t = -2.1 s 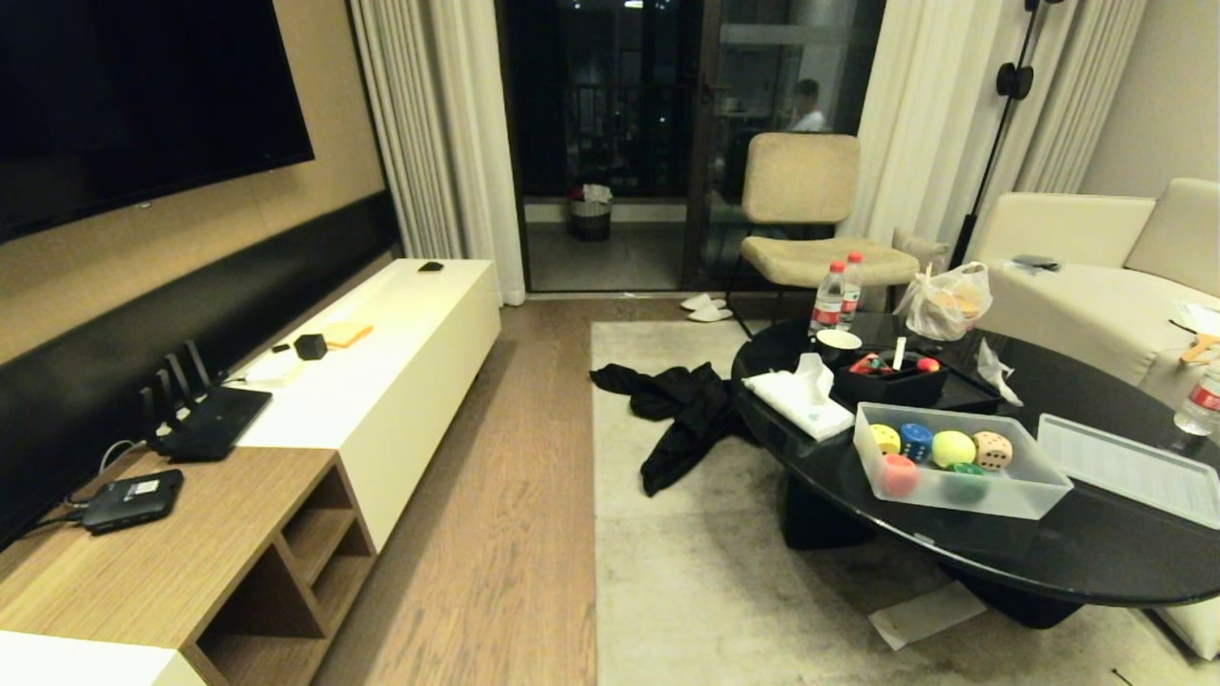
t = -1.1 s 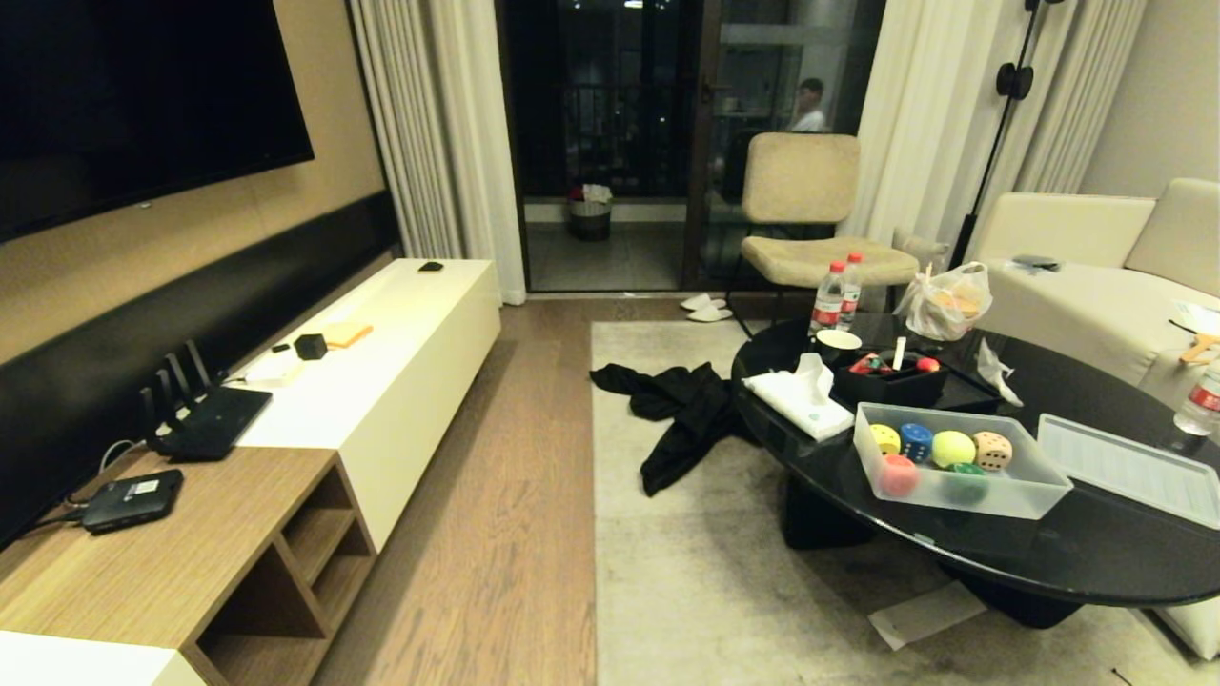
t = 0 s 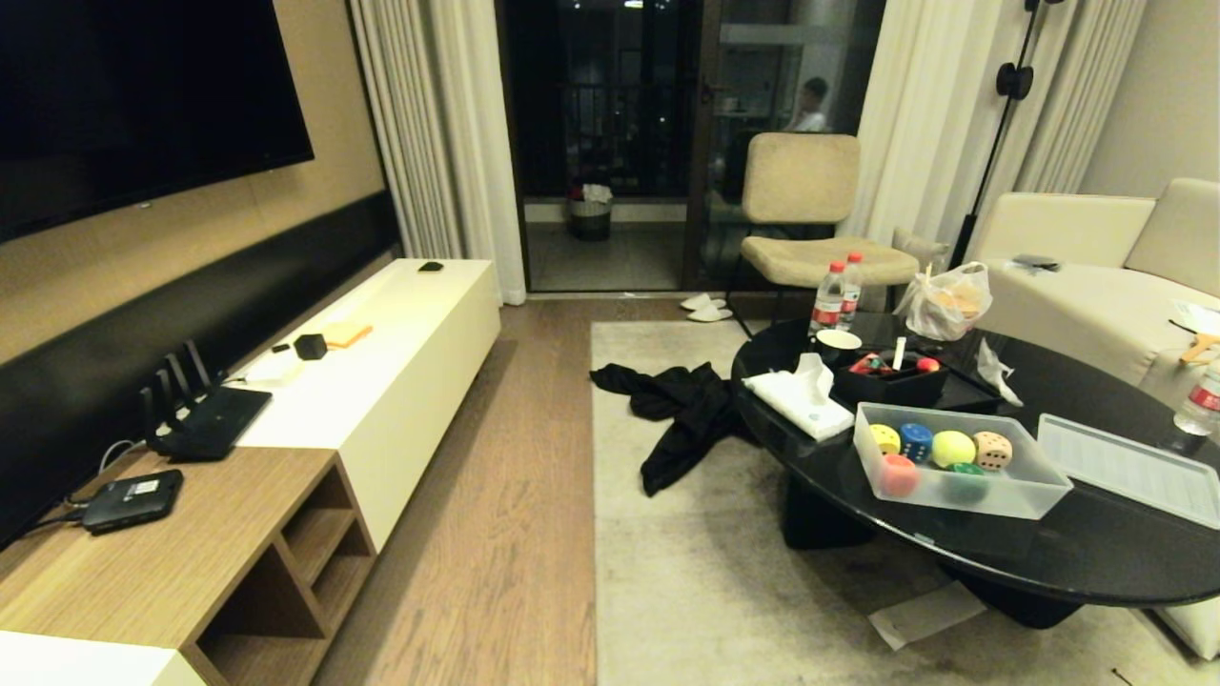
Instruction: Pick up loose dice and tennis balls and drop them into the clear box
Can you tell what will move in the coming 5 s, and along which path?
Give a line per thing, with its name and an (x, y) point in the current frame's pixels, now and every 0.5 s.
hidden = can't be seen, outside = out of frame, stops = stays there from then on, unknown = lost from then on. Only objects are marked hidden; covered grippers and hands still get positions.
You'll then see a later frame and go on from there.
yellow tennis ball: hidden hidden hidden (59, 517) (234, 436) (314, 390) (222, 395) (89, 479) (53, 591) hidden hidden
robot's left gripper: outside outside outside (64, 477) (269, 396) (377, 352) (288, 350) (116, 453) (130, 572) outside outside

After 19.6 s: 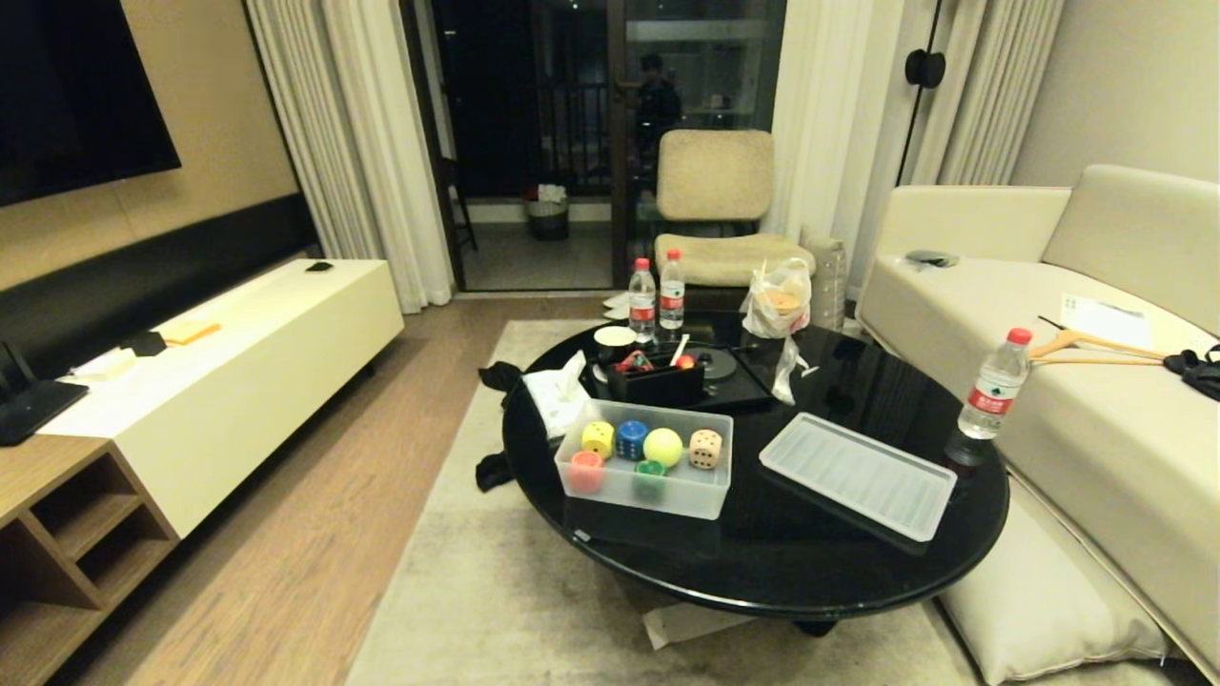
yellow tennis ball: hidden hidden hidden hidden hidden hidden hidden hidden hidden (498, 364) (530, 426)
robot's left gripper: outside outside outside outside outside outside outside outside (175, 137) (496, 289) (560, 410)

